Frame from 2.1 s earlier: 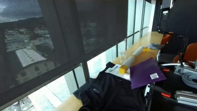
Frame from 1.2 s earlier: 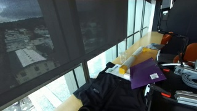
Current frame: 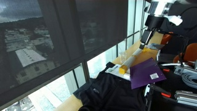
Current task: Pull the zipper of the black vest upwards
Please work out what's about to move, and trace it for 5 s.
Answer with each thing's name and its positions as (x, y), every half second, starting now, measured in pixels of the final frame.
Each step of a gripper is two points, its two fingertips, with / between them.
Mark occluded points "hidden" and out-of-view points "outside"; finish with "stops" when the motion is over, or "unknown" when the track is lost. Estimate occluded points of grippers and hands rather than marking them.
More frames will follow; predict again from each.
black vest zipper pull: (120, 81) (120, 81) (120, 81) (120, 81) (120, 81) (120, 81) (120, 81) (120, 82) (118, 83) (115, 86) (112, 89)
gripper: (145, 45)/(141, 49) (135, 59)/(131, 64) (122, 68)/(118, 74) (117, 75)/(113, 82) (120, 75)/(115, 82) (123, 77)/(118, 83) (122, 77)/(118, 82) (121, 78)/(119, 80) (120, 79)/(119, 79) (117, 82)/(117, 82) (114, 86)/(114, 87)

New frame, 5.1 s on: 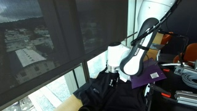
black vest zipper pull: (112, 89) (107, 97) (101, 108) hidden hidden hidden hidden hidden hidden hidden hidden
gripper: (114, 87)/(114, 88) (109, 94)/(109, 95) (103, 103)/(103, 104) (97, 110)/(97, 110) outside outside outside outside outside (104, 102)/(104, 107) (112, 79)/(111, 88)

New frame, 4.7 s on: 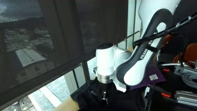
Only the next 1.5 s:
gripper: (106, 97)/(105, 103) (115, 71)/(114, 80) (121, 58)/(120, 64) (121, 55)/(120, 61)

